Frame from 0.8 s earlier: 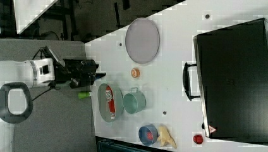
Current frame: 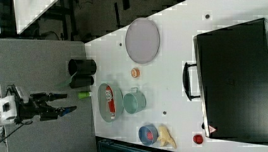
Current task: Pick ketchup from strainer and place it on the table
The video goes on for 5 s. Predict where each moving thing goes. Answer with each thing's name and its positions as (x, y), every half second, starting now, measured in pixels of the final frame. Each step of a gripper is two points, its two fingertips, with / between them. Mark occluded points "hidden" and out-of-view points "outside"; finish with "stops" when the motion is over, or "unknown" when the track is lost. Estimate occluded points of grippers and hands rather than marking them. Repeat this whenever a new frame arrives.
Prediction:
red ketchup bottle: (110, 101) (110, 101) (110, 101) (110, 101) (110, 101) (110, 100) (110, 99) (101, 97) (93, 94) (108, 87) (123, 79)
black robot gripper: (77, 107)/(67, 96) (79, 105)/(70, 99) (85, 106)/(76, 104) (95, 106)/(87, 106) (107, 106)/(100, 106) (110, 104)/(103, 104) (113, 101)/(107, 102) (105, 100)/(99, 100) (99, 97)/(92, 98) (114, 91)/(106, 91) (129, 84)/(120, 84)

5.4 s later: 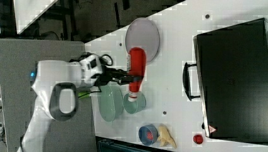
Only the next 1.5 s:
red ketchup bottle: (136, 72) (146, 78) (155, 84) (165, 90)
black robot gripper: (142, 79)/(133, 78) (148, 82)/(140, 81) (155, 85)/(147, 84) (161, 88)/(153, 88)

